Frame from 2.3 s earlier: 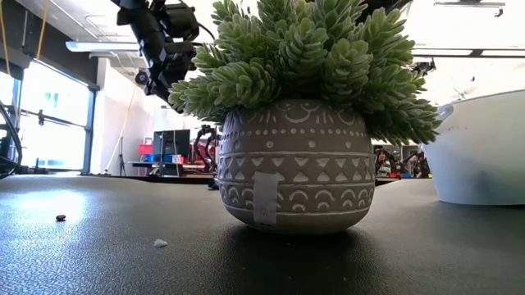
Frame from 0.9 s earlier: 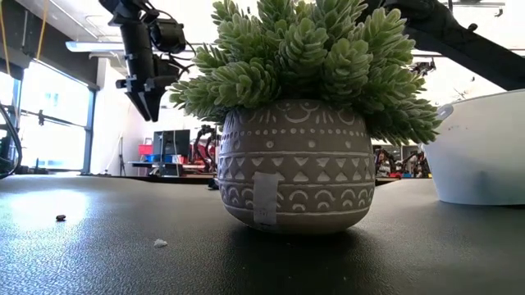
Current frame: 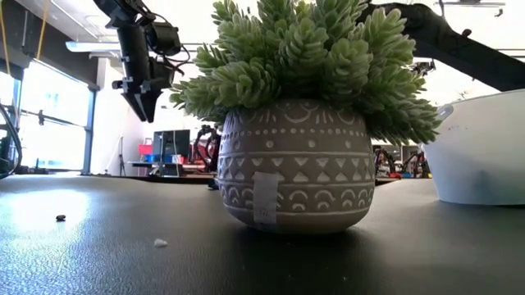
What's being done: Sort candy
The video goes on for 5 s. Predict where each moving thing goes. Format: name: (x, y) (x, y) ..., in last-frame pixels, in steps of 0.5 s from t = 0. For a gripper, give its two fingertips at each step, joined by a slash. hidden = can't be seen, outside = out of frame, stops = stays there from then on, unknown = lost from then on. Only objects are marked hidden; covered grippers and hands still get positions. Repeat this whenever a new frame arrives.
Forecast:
left gripper: (144, 122)/(151, 123) (146, 122)/(154, 122) (146, 123)/(154, 123) (145, 123)/(154, 123) (145, 124)/(154, 124) (145, 123)/(154, 123) (144, 123)/(153, 123) (144, 123)/(153, 123) (145, 123)/(153, 123) (147, 123)/(155, 122) (156, 120)/(166, 120)

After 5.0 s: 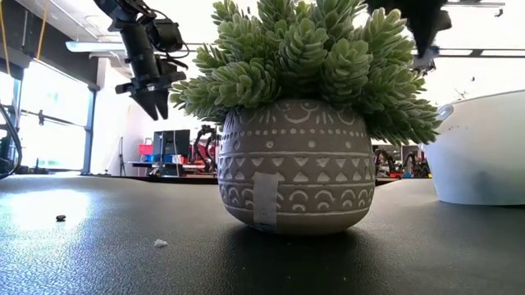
left gripper: (156, 120)/(166, 120) (170, 114)/(181, 110) (184, 107)/(196, 101) (199, 98)/(211, 89) (215, 78)/(227, 66) (215, 43)/(223, 30) (190, 11)/(194, 5) (175, 5)/(178, 0) (173, 11)/(176, 0) stops
right gripper: (420, 58)/(422, 57) (437, 75)/(440, 73) (454, 91)/(457, 89) (463, 104)/(466, 102) (441, 103)/(444, 101) (396, 85)/(399, 87) (380, 72)/(383, 82) (387, 70)/(389, 84) (397, 70)/(399, 88) (396, 72)/(399, 91) (398, 68)/(399, 86)

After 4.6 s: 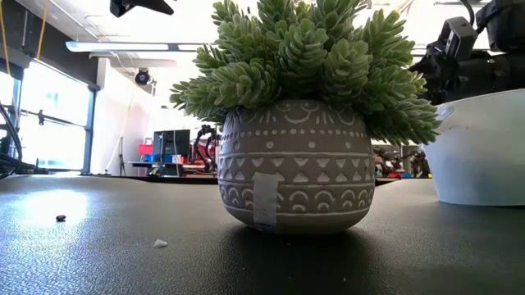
left gripper: (173, 13)/(177, 0) (173, 14)/(178, 0) (173, 15)/(179, 1) (173, 15)/(179, 1) (173, 15)/(179, 1) (175, 14)/(181, 1) (181, 13)/(185, 1) (172, 33)/(175, 20) (159, 57)/(161, 45) (149, 77)/(149, 67) (144, 83)/(145, 74)
right gripper: (395, 73)/(398, 92) (398, 66)/(400, 85) (401, 60)/(402, 78) (408, 44)/(408, 61) (411, 33)/(411, 52) (411, 34)/(411, 53) (411, 34)/(411, 53) (410, 36)/(410, 55) stops

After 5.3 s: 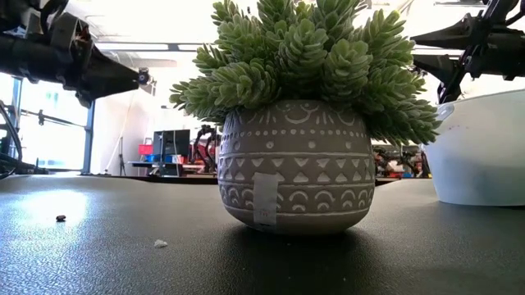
left gripper: (139, 87)/(141, 76) (140, 77)/(140, 63) (140, 77)/(140, 63) (141, 81)/(142, 67) (142, 84)/(144, 71) (141, 85)/(144, 72) (141, 85)/(143, 69) (140, 81)/(141, 64) (140, 78)/(140, 63) stops

